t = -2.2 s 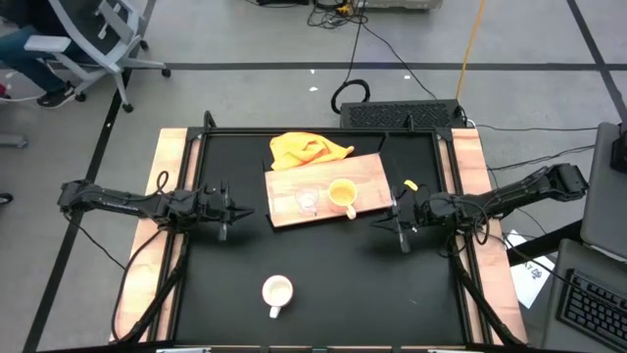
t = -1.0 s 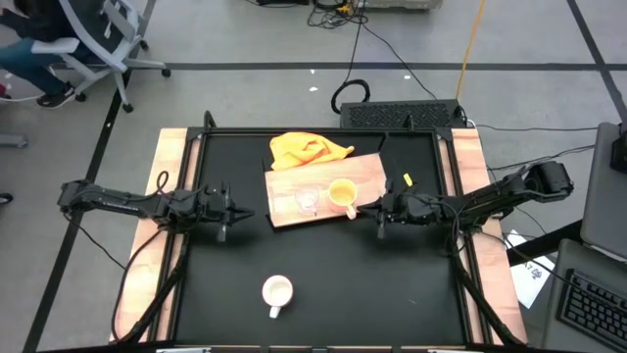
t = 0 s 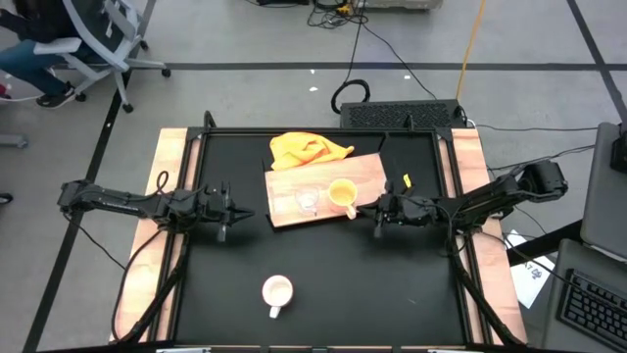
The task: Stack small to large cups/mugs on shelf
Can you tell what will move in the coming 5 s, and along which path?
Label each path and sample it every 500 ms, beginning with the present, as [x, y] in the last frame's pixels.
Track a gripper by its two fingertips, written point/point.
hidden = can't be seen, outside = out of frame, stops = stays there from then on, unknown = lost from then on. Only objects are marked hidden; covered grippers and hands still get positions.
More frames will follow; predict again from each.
right gripper: [355, 207]/[355, 209] [354, 208]/[354, 210] [354, 210]/[354, 212] [352, 212]/[352, 214] [351, 213]/[351, 215] [353, 213]/[353, 215] [358, 213]/[358, 215] [368, 217]/[368, 219] [376, 219]/[376, 221] [384, 219]/[384, 221] [391, 216]/[391, 218]

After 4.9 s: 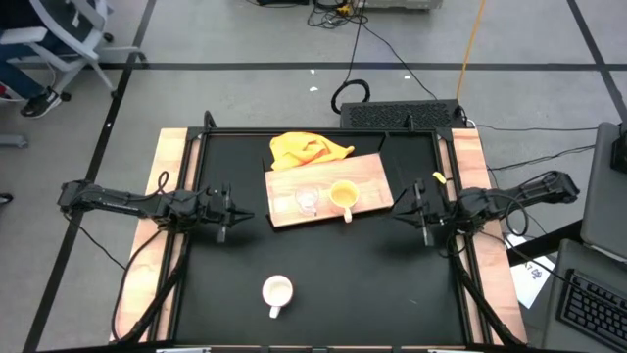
left gripper: [255, 214]/[255, 216] [255, 214]/[255, 216] [253, 222]/[252, 224] [250, 233]/[249, 235] [250, 238]/[249, 240] [251, 243]/[250, 245] [263, 246]/[261, 248] [277, 259]/[275, 261] [281, 274]/[279, 276] [282, 286]/[280, 288] [282, 284]/[278, 286]

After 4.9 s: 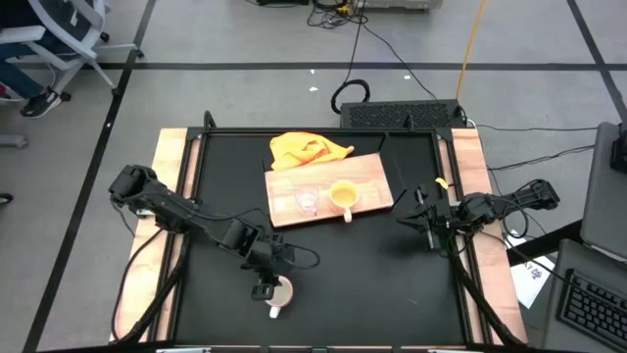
white patterned mug: [277, 293] [277, 293] [277, 293] [276, 292] [280, 295] [290, 298] [306, 294] [320, 284] [332, 274] [334, 268] [337, 257]
left gripper: [282, 284]/[279, 286] [280, 282]/[271, 284] [280, 283]/[268, 284] [278, 282]/[269, 282] [283, 282]/[279, 282] [295, 283]/[291, 283] [311, 278]/[307, 280] [324, 266]/[321, 268] [334, 254]/[332, 257] [336, 248]/[333, 251] [339, 238]/[336, 241]

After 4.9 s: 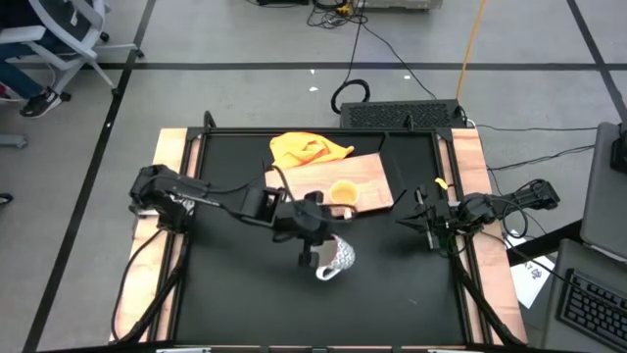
white patterned mug: [334, 256] [350, 260] [352, 261] [347, 262] [339, 265] [336, 265] [338, 265] [343, 267] [334, 269] stops
left gripper: [335, 237]/[332, 240] [355, 242]/[352, 245] [357, 245]/[354, 248] [352, 248]/[349, 251] [343, 253]/[340, 255] [341, 254]/[337, 256] [342, 254]/[338, 256] [347, 256]/[343, 258] [337, 257]/[333, 259] [333, 257]/[329, 259] [337, 255]/[328, 261]

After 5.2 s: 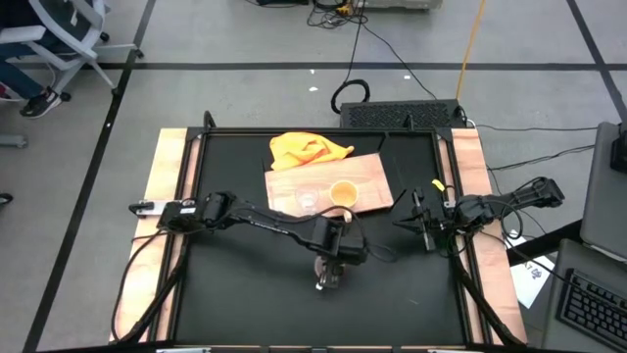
left gripper: [339, 254]/[327, 262] [338, 253]/[326, 260] [321, 249]/[312, 254] [294, 224]/[290, 228] [275, 219]/[274, 222] [268, 225]/[268, 227] [257, 217]/[257, 219] [255, 212]/[255, 214] [253, 208]/[253, 210] stops

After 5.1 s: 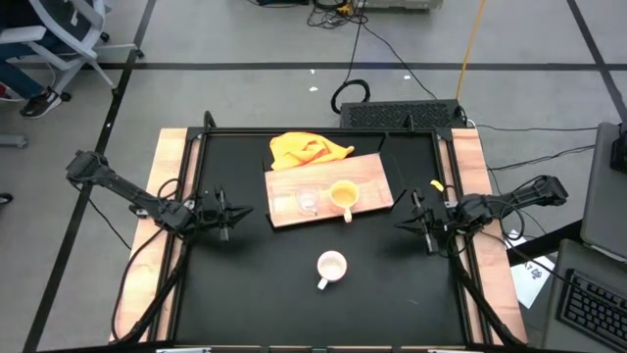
left gripper: [253, 207]/[253, 209] [253, 207]/[253, 209] [253, 207]/[253, 209] [253, 207]/[253, 209] [252, 215]/[252, 217] [252, 227]/[252, 229] [253, 232]/[253, 233] stops
right gripper: [393, 225]/[393, 227] [394, 224]/[394, 226] [394, 224]/[394, 226] [394, 224]/[394, 226] [385, 227]/[385, 228] [372, 229]/[372, 231] [352, 236]/[353, 238] [344, 248]/[345, 250] [337, 254]/[338, 256] [336, 255]/[338, 257] [335, 259]/[338, 263]

